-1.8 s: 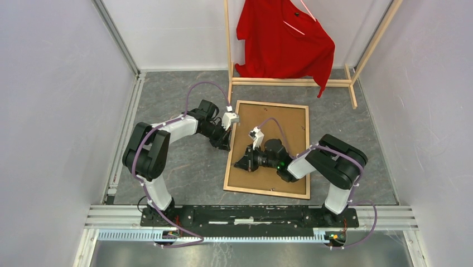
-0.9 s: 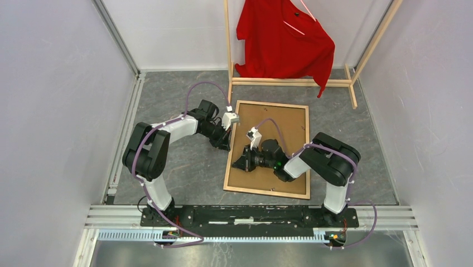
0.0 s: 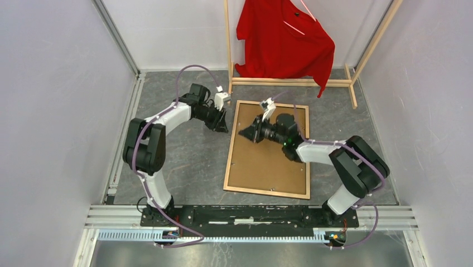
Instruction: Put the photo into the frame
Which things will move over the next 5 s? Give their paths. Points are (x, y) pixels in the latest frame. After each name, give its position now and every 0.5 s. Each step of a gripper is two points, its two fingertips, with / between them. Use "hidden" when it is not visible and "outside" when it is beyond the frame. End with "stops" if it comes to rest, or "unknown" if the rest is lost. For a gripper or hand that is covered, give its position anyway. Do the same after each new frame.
robot's left gripper: (226, 129)/(228, 132) (231, 130)/(233, 131) (233, 131)/(234, 131) (233, 131)/(233, 131) (233, 131)/(233, 131) (233, 131)/(233, 131) (233, 131)/(233, 131) (233, 131)/(233, 131) (232, 132)/(233, 132) (222, 130)/(227, 134) (218, 148)/(222, 154)
robot's right gripper: (240, 131)/(240, 131) (243, 117)/(243, 117) (243, 121)/(243, 121) (242, 122)/(242, 122) (241, 122)/(241, 122) (239, 123)/(239, 123) (243, 117)/(243, 117) (238, 121)/(238, 121) (239, 118)/(242, 118) (244, 112)/(256, 110) (302, 117)/(320, 123)

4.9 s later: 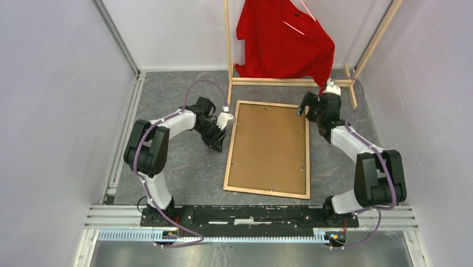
wooden picture frame: (270, 148) (270, 148) (265, 151) (255, 155) stops
robot's left gripper: (217, 145)/(221, 151) (223, 157)/(225, 163) (233, 181)/(233, 190) (241, 179)/(239, 194) (214, 127)/(219, 140) (187, 120)/(195, 126) (197, 134)/(204, 141) (195, 152)/(200, 161) (192, 150)/(197, 159) (203, 142)/(205, 144) (204, 143)/(205, 143)
robot's right gripper: (298, 108)/(316, 113) (292, 119)/(309, 125) (264, 110)/(280, 112) (239, 112)/(254, 110) (277, 109)/(295, 110) (300, 158)/(319, 163) (294, 144)/(310, 151) (290, 129)/(305, 136) (298, 126)/(314, 130) (252, 153)/(259, 153) (216, 156)/(220, 155)

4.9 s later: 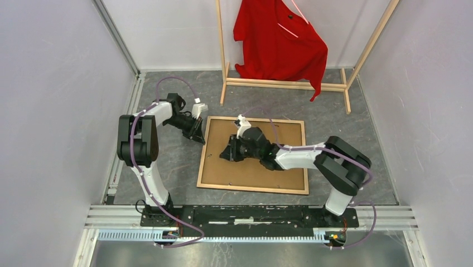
robot's right gripper: (220, 155)/(223, 155) (206, 158)/(213, 157) (206, 159)/(213, 157) (206, 158)/(212, 156) (205, 155)/(211, 154) (204, 155)/(210, 153) (204, 155)/(209, 153) (205, 151)/(210, 149) (203, 153)/(208, 151) stops

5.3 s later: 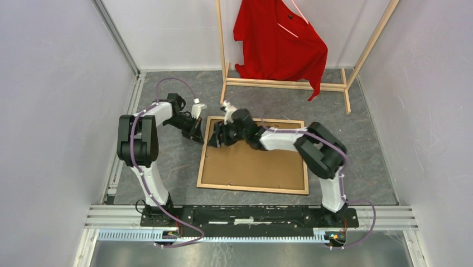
wooden picture frame: (254, 154) (254, 154) (255, 154) (252, 155) (245, 154) (245, 154) (247, 155) (252, 157) (255, 157) stops
robot's left gripper: (204, 143)/(204, 143) (200, 145)/(200, 145) (204, 158)/(204, 158) (202, 181)/(203, 187) (208, 159)/(208, 168) (185, 124)/(187, 126) (194, 142)/(195, 143) (200, 163)/(200, 166) (206, 149)/(207, 151) (211, 154)/(211, 154) (211, 155)/(211, 155)
robot's right gripper: (209, 143)/(219, 139) (288, 124)/(305, 129) (292, 130)/(308, 137) (268, 115)/(284, 117) (263, 109)/(281, 108) (284, 150)/(302, 150) (279, 166)/(293, 168) (287, 151)/(304, 155) (269, 140)/(281, 139) (226, 156)/(235, 152) (211, 159)/(219, 154)

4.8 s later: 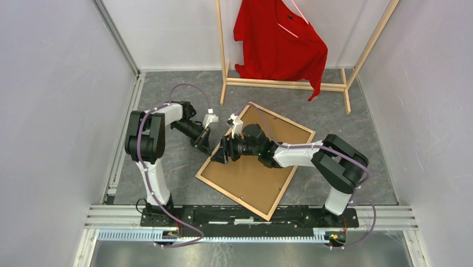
robot's left gripper: (211, 155)/(211, 155) (211, 155)/(211, 155) (211, 155)/(211, 155) (211, 155)/(211, 155) (211, 155)/(211, 155) (211, 155)/(211, 155) (210, 154)/(211, 154) (214, 151)/(214, 152) (217, 169)/(217, 170) (212, 134)/(214, 136) (218, 157)/(218, 159)
robot's right gripper: (212, 158)/(220, 153) (212, 160)/(220, 155) (210, 160)/(218, 156) (210, 160)/(218, 156) (210, 159)/(217, 155) (209, 159)/(216, 155) (224, 139)/(234, 136) (283, 139)/(299, 143) (286, 132)/(302, 137) (300, 140)/(316, 147) (290, 135)/(305, 142)

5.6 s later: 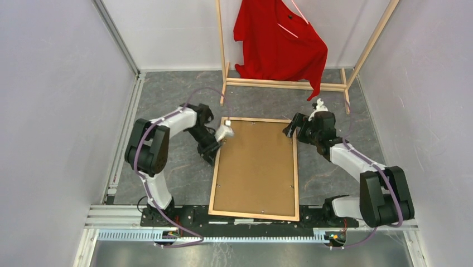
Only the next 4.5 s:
robot's left gripper: (213, 162)/(214, 165) (218, 142)/(221, 143) (219, 141)/(220, 141) (219, 141)/(220, 142) (219, 142)/(220, 142) (219, 141)/(220, 142) (219, 141)/(220, 142) (219, 141)/(220, 142) (216, 144)/(218, 145) (205, 160)/(207, 162)
robot's right gripper: (284, 130)/(300, 135) (260, 130)/(273, 132) (226, 136)/(236, 136) (220, 140)/(230, 140) (217, 139)/(227, 140) (216, 139)/(226, 139) (215, 140)/(224, 140) (214, 140)/(223, 140) (223, 125)/(235, 126) (285, 129)/(302, 134)

